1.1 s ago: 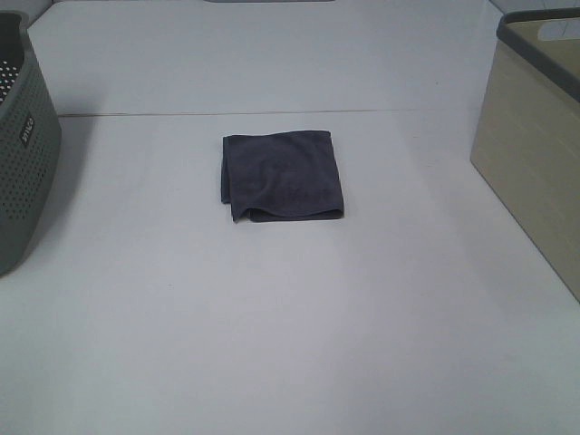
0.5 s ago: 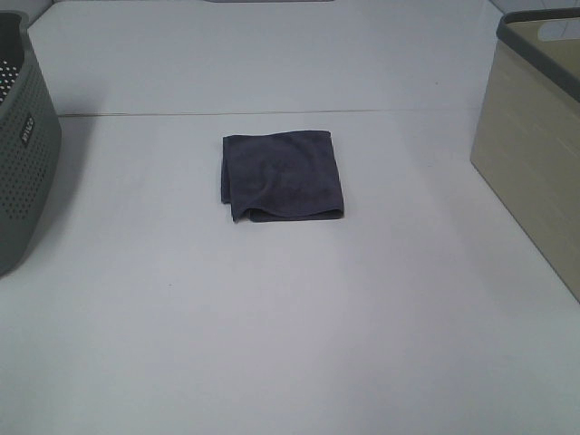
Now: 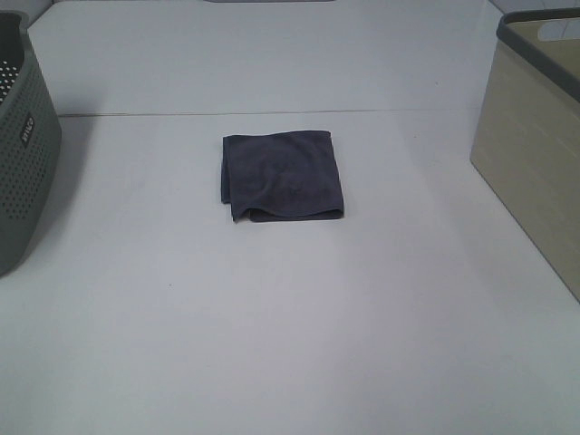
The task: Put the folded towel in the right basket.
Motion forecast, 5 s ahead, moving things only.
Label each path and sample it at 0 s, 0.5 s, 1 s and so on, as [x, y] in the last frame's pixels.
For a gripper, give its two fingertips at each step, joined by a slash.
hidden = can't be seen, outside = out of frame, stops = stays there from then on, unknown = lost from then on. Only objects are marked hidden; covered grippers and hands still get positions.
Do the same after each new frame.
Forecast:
dark grey folded towel: [282, 176] [282, 176] [282, 176] [282, 176] [282, 176] [282, 176] [282, 176] [282, 176] [282, 176] [276, 179] [264, 185]
black robot gripper: outside outside outside outside outside outside outside outside outside [299, 155]/[348, 168] [288, 165]/[323, 171]

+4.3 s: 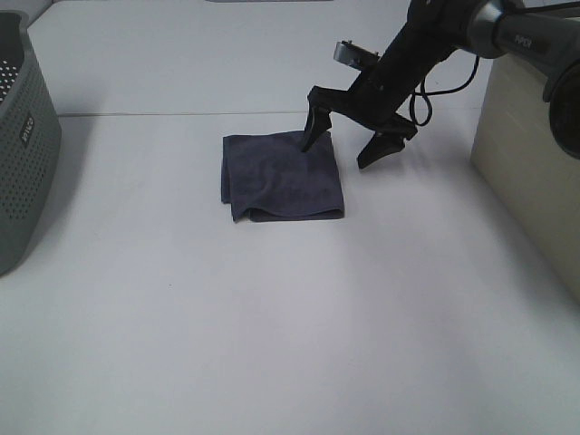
dark grey folded towel: [282, 176] [270, 182] [257, 188] [249, 192] hidden [577, 49] hidden hidden hidden hidden hidden
black robot gripper: [304, 150]/[360, 167] [293, 161]/[335, 170] [283, 171]/[310, 173] [275, 178]/[294, 175] outside outside outside outside outside outside outside

